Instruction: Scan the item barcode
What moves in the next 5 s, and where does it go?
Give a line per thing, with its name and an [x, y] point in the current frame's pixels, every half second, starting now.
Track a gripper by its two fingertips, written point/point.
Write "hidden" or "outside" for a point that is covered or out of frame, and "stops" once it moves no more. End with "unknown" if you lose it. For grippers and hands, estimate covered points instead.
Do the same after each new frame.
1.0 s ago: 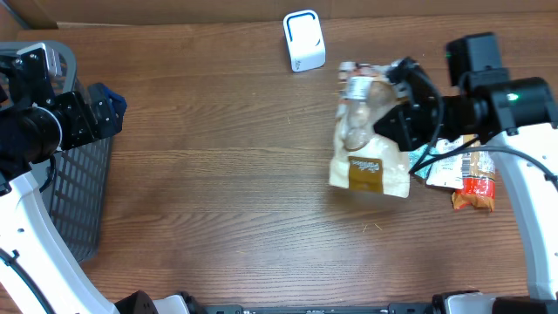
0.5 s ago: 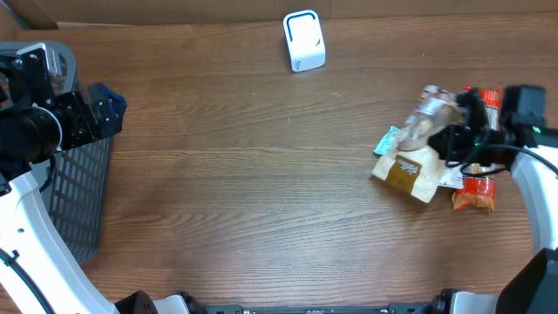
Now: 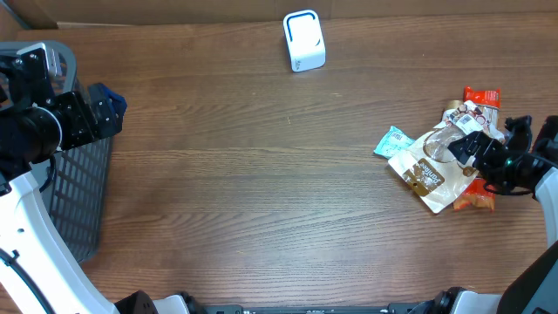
left gripper: [99, 85]/[125, 104] [99, 85]/[125, 104] [99, 85]/[125, 104] [99, 85]/[125, 104] [99, 85]/[125, 104] [99, 85]/[125, 104] [99, 85]/[125, 104] [98, 85]/[123, 104] [96, 85]/[120, 104] [97, 94]/[144, 105] [121, 132]/[193, 133]
right gripper: [448, 148]/[452, 143] [490, 143]/[479, 118] [464, 160]/[490, 165] [427, 148]/[477, 134] [402, 161]/[458, 141] [398, 176]/[450, 162] [398, 180]/[448, 170] stops

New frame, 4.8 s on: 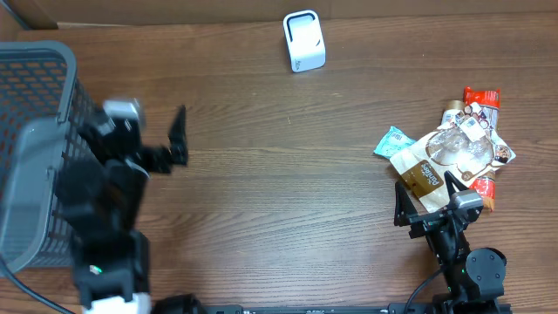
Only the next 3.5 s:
left gripper: [101, 107]/[182, 106] [151, 170]/[208, 174] [152, 175]/[209, 179] stops

